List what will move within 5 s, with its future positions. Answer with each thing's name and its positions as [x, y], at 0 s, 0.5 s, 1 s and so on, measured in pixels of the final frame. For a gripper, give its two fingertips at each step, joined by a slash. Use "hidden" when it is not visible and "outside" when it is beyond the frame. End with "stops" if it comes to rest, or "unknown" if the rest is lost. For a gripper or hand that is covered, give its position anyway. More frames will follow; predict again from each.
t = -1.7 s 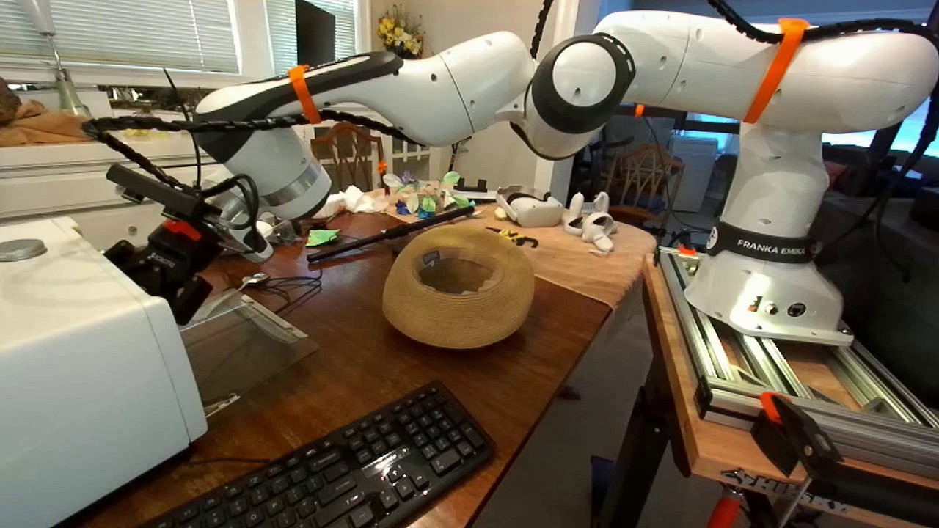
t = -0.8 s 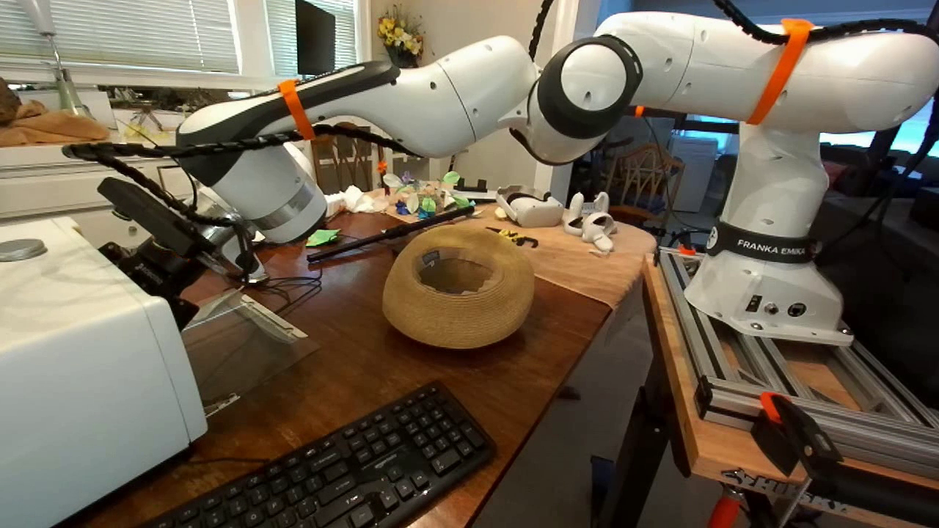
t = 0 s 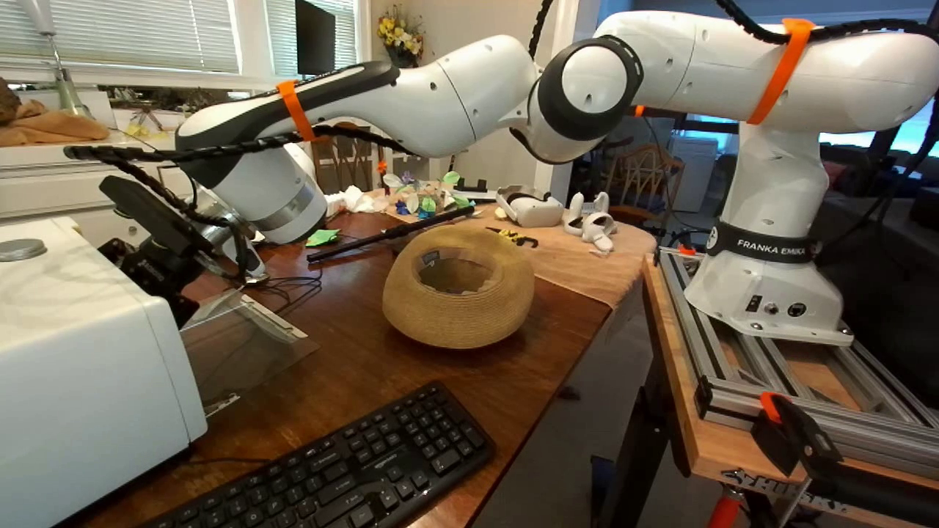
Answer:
gripper: [111, 356]/[63, 314] [121, 358]/[89, 320] [113, 367]/[95, 333] [87, 362]/[77, 332] [102, 379]/[88, 355] [108, 370]/[94, 347] [76, 358]/[59, 329] [71, 377]/[51, 334] [85, 395]/[66, 354] [83, 395]/[69, 365] [93, 383]/[81, 355]

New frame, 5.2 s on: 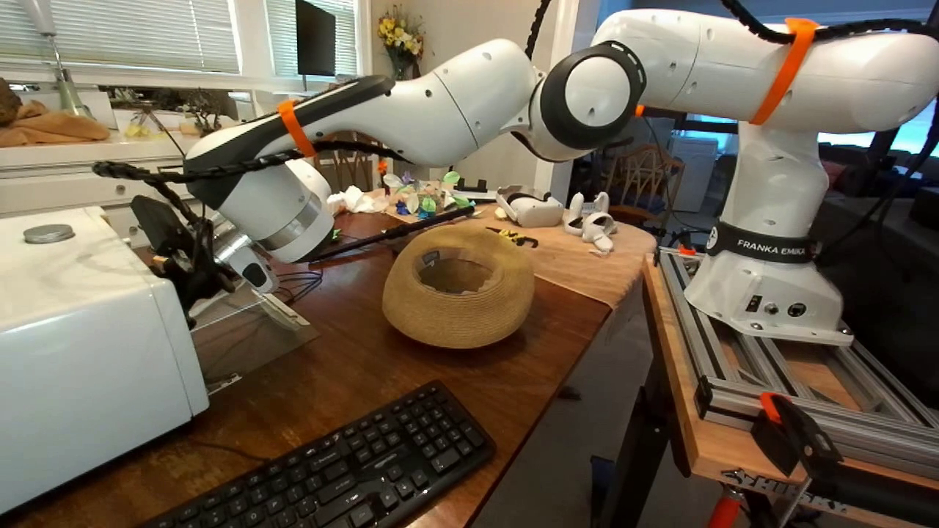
clear glass dish: hidden hidden hidden hidden hidden hidden hidden hidden [201, 260] [215, 233] [207, 196]
gripper: [111, 365]/[101, 339] [125, 353]/[116, 329] [145, 353]/[136, 324] [141, 348]/[134, 322] [114, 333]/[111, 308] [103, 336]/[102, 321] [131, 314]/[128, 300] [185, 282]/[179, 272] [225, 261]/[218, 254] [234, 233]/[229, 227] [229, 198]/[224, 194]

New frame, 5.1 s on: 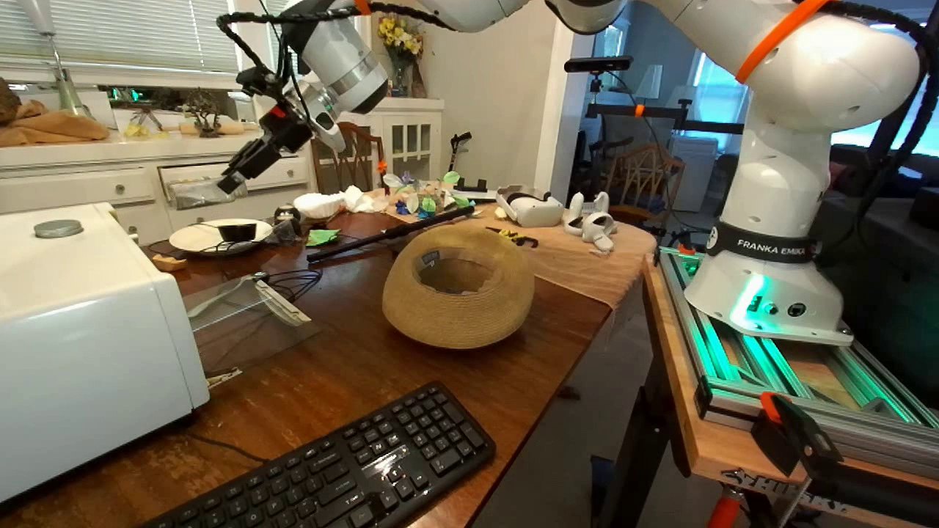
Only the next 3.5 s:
clear glass dish: [205, 191] [147, 170] [82, 186] [56, 192] [47, 213] [55, 231] [71, 237] [79, 239]
gripper: [225, 192]/[219, 189] [172, 169]/[164, 163] [116, 187]/[103, 179] [91, 190]/[82, 180] [82, 214]/[76, 202] [89, 231]/[83, 219] [104, 238]/[100, 225] [110, 237]/[104, 220]

